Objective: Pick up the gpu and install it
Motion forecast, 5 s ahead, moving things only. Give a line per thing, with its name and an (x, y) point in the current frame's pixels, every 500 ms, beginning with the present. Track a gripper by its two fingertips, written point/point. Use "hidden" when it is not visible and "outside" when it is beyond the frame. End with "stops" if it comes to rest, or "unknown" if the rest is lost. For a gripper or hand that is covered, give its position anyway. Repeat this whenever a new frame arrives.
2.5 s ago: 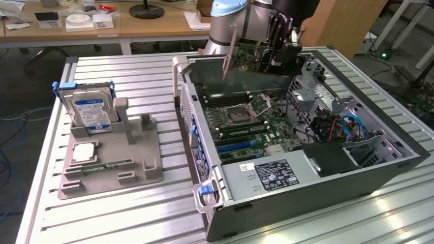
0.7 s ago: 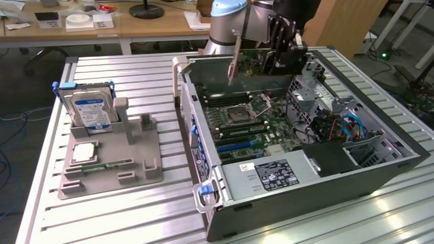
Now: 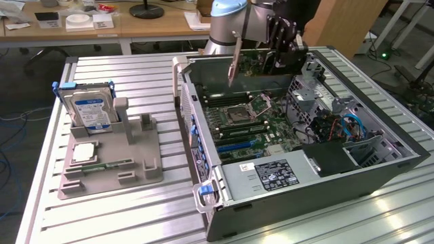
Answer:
graphics card with metal bracket: (268, 62) (269, 63) (269, 64) (269, 66) (268, 67) (268, 67) (267, 67) (266, 67) (265, 68) stops

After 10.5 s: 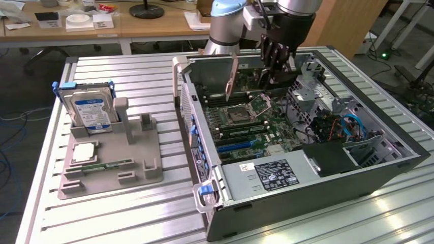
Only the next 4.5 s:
graphics card with metal bracket: (262, 79) (261, 80) (260, 82) (259, 86) (258, 90) (256, 93) (256, 95) (255, 98) (254, 100) (254, 102)
gripper: (265, 83)/(268, 88) (265, 84)/(268, 89) (264, 86)/(267, 92) (263, 90)/(266, 96) (262, 94)/(265, 99) (261, 97)/(264, 102) (261, 99)/(263, 105) (260, 101)/(263, 107) (260, 103)/(263, 108) (260, 105)/(262, 111)

